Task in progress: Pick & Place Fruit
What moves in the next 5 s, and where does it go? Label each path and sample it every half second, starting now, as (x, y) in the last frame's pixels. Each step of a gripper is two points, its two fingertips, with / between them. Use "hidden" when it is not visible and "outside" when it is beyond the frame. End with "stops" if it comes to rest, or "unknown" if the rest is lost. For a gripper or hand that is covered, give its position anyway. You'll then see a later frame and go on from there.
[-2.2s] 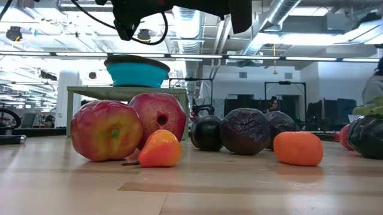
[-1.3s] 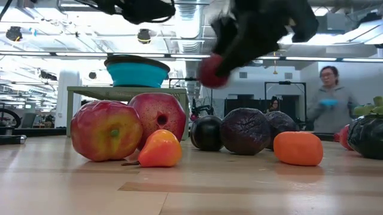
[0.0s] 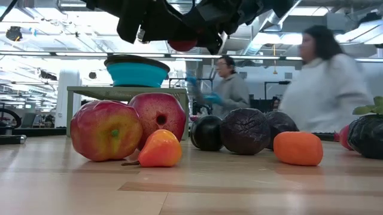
small red pomegranate: (183, 37) (181, 35) (172, 28) (143, 16) hidden hidden hidden hidden hidden hidden hidden
robot's left gripper: (193, 28)/(198, 36) (192, 29)/(196, 36) (182, 24)/(187, 31) outside (128, 47)/(138, 50) (124, 66)/(134, 66) (124, 63)/(136, 62) (137, 8)/outside (115, 46)/(93, 29) (103, 37)/outside (172, 23)/outside
robot's right gripper: (178, 24)/(176, 40) (178, 21)/(175, 39) (212, 21)/(206, 47) (218, 34)/(218, 52) (213, 21)/(213, 42) (210, 14)/(211, 37) (211, 15)/(211, 37) (224, 51)/(224, 66) (229, 48)/(230, 64) (227, 41)/(228, 60) (231, 35)/(231, 58)

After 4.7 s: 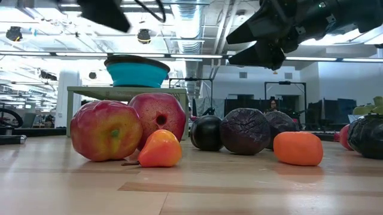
large red pomegranate: (157, 122) (157, 122) (157, 122) (158, 122) (159, 122) (160, 123) (160, 122) (151, 122) (155, 71) (142, 3) (130, 41)
robot's left gripper: (134, 31)/(82, 4) (171, 35)/(140, 16) (172, 57)/(142, 41) (181, 93)/(162, 101) (185, 99)/(174, 107) (175, 97)/(165, 98) (165, 122)/(170, 116) (160, 122)/(164, 115) (165, 74)/(172, 55) outside (123, 37)/(138, 45)

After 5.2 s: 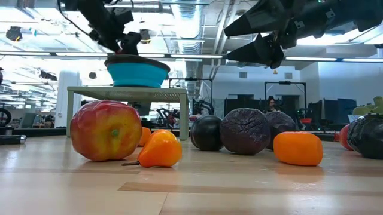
wrinkled dark purple fruit: (277, 131) (277, 131) (277, 131) (277, 131) (263, 131) (243, 125) (211, 72) (178, 5) hidden hidden hidden
wrinkled dark purple fruit: (245, 131) (245, 131) (245, 131) (245, 131) (237, 131) (226, 132) stops
glossy black round fruit: (208, 133) (208, 133) (208, 133) (208, 133) (208, 133) (200, 133) (194, 133) stops
robot's left gripper: (123, 53)/(138, 58) (121, 59)/(137, 62) (133, 27)/(146, 19) (143, 25)/(145, 6) (144, 36)/(149, 16) (142, 26)/(146, 3) (112, 43)/(110, 17) (102, 62)/(105, 37) (104, 59)/(108, 35) (104, 58)/(109, 34) (105, 55)/(110, 33)
robot's right gripper: (224, 33)/(227, 57) (224, 33)/(227, 57) (253, 57)/(251, 73) (296, 95)/(281, 104) (278, 128)/(264, 134) (244, 132)/(233, 137) (234, 78)/(228, 92) (164, 7)/(171, 16) (138, 51)/(146, 55) (134, 62)/(144, 68) (136, 48)/(146, 56)

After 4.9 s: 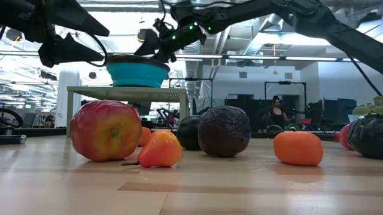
glossy black round fruit: (194, 133) (194, 133) (194, 133) (194, 133) (194, 133) (193, 133) (183, 133) (183, 132) (169, 44) (133, 11) hidden
robot's left gripper: (104, 57)/(109, 34) (110, 38)/(113, 16) (114, 24)/(112, 1) (122, 43)/(111, 18) (180, 96)/(175, 86) (202, 122)/(199, 127) (192, 136)/(190, 143) (187, 140)/(187, 146) (183, 8)/outside (126, 35)/(136, 30) (138, 66)/(150, 66)
robot's right gripper: (134, 54)/(145, 61) (159, 7)/(162, 16) outside/(204, 7) (273, 33)/(263, 47) (279, 70)/(267, 93) (268, 93)/(260, 111) (265, 85)/(256, 106) (265, 85)/(257, 106) (261, 87)/(254, 106) (250, 82)/(246, 102) (248, 80)/(245, 101)

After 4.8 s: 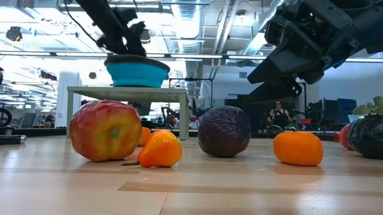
red-yellow apple: (106, 131) (106, 131) (106, 131) (106, 131) (106, 131) (106, 131) (106, 131) (118, 119) (149, 91) (155, 45) (153, 34)
robot's left gripper: (133, 59)/(144, 58) (143, 64)/(155, 62) (140, 54)/(154, 49) (146, 1)/outside (140, 30)/(89, 5) (151, 112)/(84, 98) (148, 130)/(83, 133) (138, 141)/(86, 147) (164, 119)/(148, 119) (166, 57)/(167, 38) (168, 48)/(167, 27)
robot's right gripper: (248, 80)/(245, 101) (248, 80)/(245, 101) (248, 79)/(245, 101) (243, 81)/(241, 101) (238, 78)/(237, 98) (237, 74)/(236, 96) (237, 75)/(237, 96) (237, 75)/(237, 96) (230, 70)/(230, 91) (186, 2)/(181, 14) (162, 39)/(146, 16)

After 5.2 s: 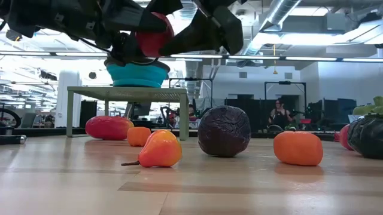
red-yellow apple: (153, 35) (153, 38) (151, 40) (148, 41) (148, 43) (148, 44) (147, 41) (146, 37) (152, 32) (161, 27) (169, 23)
robot's left gripper: (168, 49)/(167, 27) (167, 52)/(166, 31) (166, 61)/(164, 38) (164, 60)/(156, 31) (164, 61)/(156, 33) (164, 62)/(156, 35) (165, 56)/(156, 27) (164, 54)/(153, 23) (169, 58)/(157, 19) (151, 34)/(140, 2) (119, 24)/(110, 1)
robot's right gripper: (159, 52)/(142, 23) (181, 47)/(164, 26) (185, 12)/outside (171, 7)/outside (161, 42)/(131, 16) (160, 59)/(135, 33) (161, 65)/(140, 40) (156, 67)/(137, 44) (157, 65)/(142, 48) (188, 98)/(176, 91) (166, 35)/(171, 34)

